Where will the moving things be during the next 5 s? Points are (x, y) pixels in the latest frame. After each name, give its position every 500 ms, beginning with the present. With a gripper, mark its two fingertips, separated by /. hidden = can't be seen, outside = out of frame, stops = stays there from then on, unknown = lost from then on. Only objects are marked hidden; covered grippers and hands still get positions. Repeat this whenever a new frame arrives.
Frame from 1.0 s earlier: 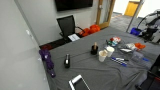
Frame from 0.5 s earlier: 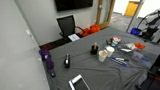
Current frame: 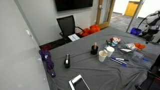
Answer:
clear plastic container: (138, 56) (138, 56) (138, 56) (138, 56) (138, 56) (138, 56) (138, 56) (139, 56) (142, 55) (146, 55) (145, 55)
gripper: (149, 41)/(147, 44) (150, 45)/(151, 47) (149, 46)/(150, 49) (146, 48)/(146, 51) (143, 50)/(142, 53) (141, 52)/(140, 54) (140, 53)/(139, 55) (140, 54)/(140, 54) (146, 52)/(145, 53) (147, 52)/(147, 53) (147, 53)/(147, 53)

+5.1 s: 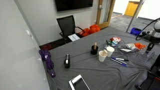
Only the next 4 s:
clear plastic container: (145, 55) (137, 59) (129, 62) (125, 65) (125, 65) (125, 66) (125, 67) (122, 69) (121, 70)
gripper: (147, 53)/(146, 53) (139, 58)/(139, 58) (129, 61)/(129, 62) (128, 64)/(127, 64) (128, 65)/(128, 65) (128, 65)/(128, 65) (128, 65)/(128, 66) (126, 68)/(126, 68) (124, 69)/(122, 70)

